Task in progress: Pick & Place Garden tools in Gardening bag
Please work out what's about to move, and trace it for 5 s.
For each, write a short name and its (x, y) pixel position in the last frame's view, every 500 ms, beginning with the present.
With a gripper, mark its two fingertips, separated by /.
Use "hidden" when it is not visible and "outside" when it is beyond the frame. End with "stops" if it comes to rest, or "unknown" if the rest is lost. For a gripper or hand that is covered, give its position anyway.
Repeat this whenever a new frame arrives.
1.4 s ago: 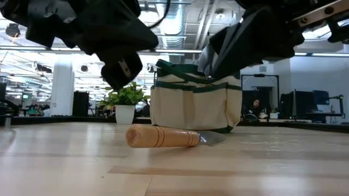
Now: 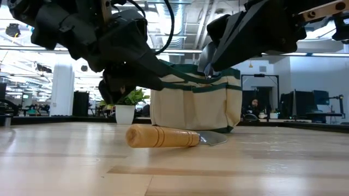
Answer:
wooden-handled garden trowel: (173, 137) (173, 137) (173, 137) (173, 137) (173, 137) (176, 135) (185, 134) (209, 134) (206, 134) stops
robot's left gripper: (163, 85)/(164, 74) (163, 79)/(164, 68) (163, 73)/(163, 72) (169, 77)/(169, 77) (173, 80)/(173, 80) (171, 64)/(171, 63) (148, 57)/(148, 56) stops
robot's right gripper: (211, 66)/(211, 66) (208, 75)/(208, 75) (209, 147)/(209, 147) (182, 127)/(182, 127) (186, 132)/(186, 132) (157, 150)/(157, 150) (157, 142)/(157, 142) (166, 131)/(166, 131) (195, 108)/(195, 108) (211, 133)/(211, 133) (217, 137)/(217, 137)

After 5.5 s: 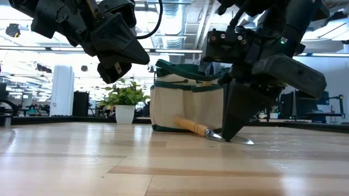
wooden-handled garden trowel: (212, 132) (218, 133) (218, 133) (221, 133) (221, 133) (219, 132) (224, 123) (262, 77) (278, 53) (250, 52) (234, 47)
robot's left gripper: (148, 59)/(148, 59) (149, 60)/(149, 60) (149, 60)/(149, 59) (149, 60)/(149, 59) (144, 65)/(144, 64) (139, 72)/(139, 71) (140, 71)/(140, 71) (140, 70)/(140, 70) (141, 69)/(141, 69) (147, 34)/(146, 33) (155, 31)/(149, 17)
robot's right gripper: (223, 139)/(223, 139) (232, 111)/(232, 111) (239, 117)/(239, 117) (204, 106)/(205, 106) (201, 119)/(212, 123) (206, 136)/(214, 136) (214, 137)/(216, 136) (255, 90)/(255, 90) (278, 51)/(276, 50) (244, 55)/(243, 55) (234, 51)/(232, 51)

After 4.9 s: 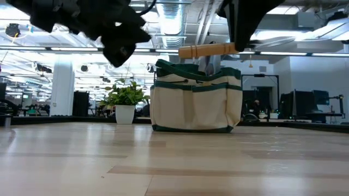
wooden-handled garden trowel: (236, 48) (229, 44) (218, 38) (214, 38) (215, 38) (221, 27) (224, 19) (224, 1) (218, 4) (213, 6) (208, 8)
robot's left gripper: (148, 37)/(143, 25) (172, 38)/(168, 25) (178, 64)/(175, 51) (192, 47)/(190, 33) (191, 47)/(190, 39) (193, 45)/(192, 40) (199, 35)/(198, 30) outside (198, 6)/(198, 2) (191, 28)/(192, 25) (192, 24)/(193, 21)
robot's right gripper: (235, 51)/(232, 51) (229, 48)/(227, 49) (216, 42)/(213, 44) (217, 41)/(214, 43) (216, 41)/(213, 43) (226, 6)/(216, 16) outside outside (260, 10)/(260, 10) (271, 23)/(271, 23) (270, 46)/(270, 46)

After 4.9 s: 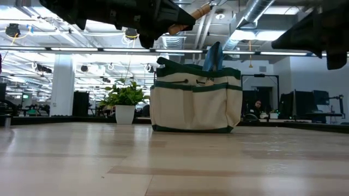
wooden-handled garden trowel: (208, 8) (208, 8) (208, 8) (208, 8) (208, 8) (208, 8) (208, 5) (209, 2) (235, 11) (246, 30) (244, 42)
robot's left gripper: (192, 24)/(193, 21) (192, 24)/(193, 21) (192, 24)/(193, 21) (192, 24)/(193, 21) (192, 24)/(193, 21) (192, 24)/(193, 21) (192, 24)/(193, 21) (190, 18)/(192, 6) (177, 1)/outside (176, 5)/outside (176, 5)/outside
robot's right gripper: (273, 44)/(273, 44) (244, 41)/(244, 41) (252, 4)/(252, 4) (241, 2)/(241, 4) outside outside outside outside outside (249, 10)/(249, 10) (240, 23)/(240, 23)

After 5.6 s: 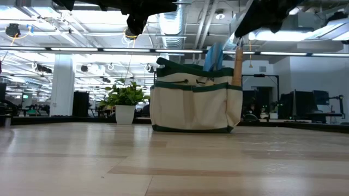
wooden-handled garden trowel: (239, 52) (240, 70) (236, 79) stops
robot's left gripper: (176, 5)/outside (176, 5)/outside (176, 5)/outside (176, 5)/outside (176, 5)/outside outside outside outside outside outside outside
robot's right gripper: (236, 34)/(236, 34) (237, 56)/(237, 56) (226, 71)/(226, 71) (228, 60)/(229, 62) (236, 11)/(236, 21) outside outside outside outside outside outside

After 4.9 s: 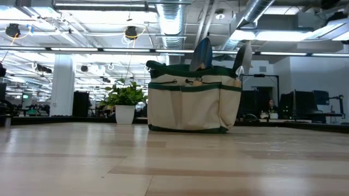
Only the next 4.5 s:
robot's left gripper: outside outside outside (87, 22)/(87, 22) (88, 25)/(88, 25) (88, 25)/(88, 25) (90, 28)/(90, 28) (91, 38)/(91, 38) (92, 52)/(92, 52) (93, 60)/(92, 60)
robot's right gripper: outside outside outside (292, 5)/(292, 5) (290, 21)/(290, 21) (294, 29)/(294, 29) (298, 34)/(298, 34) stops

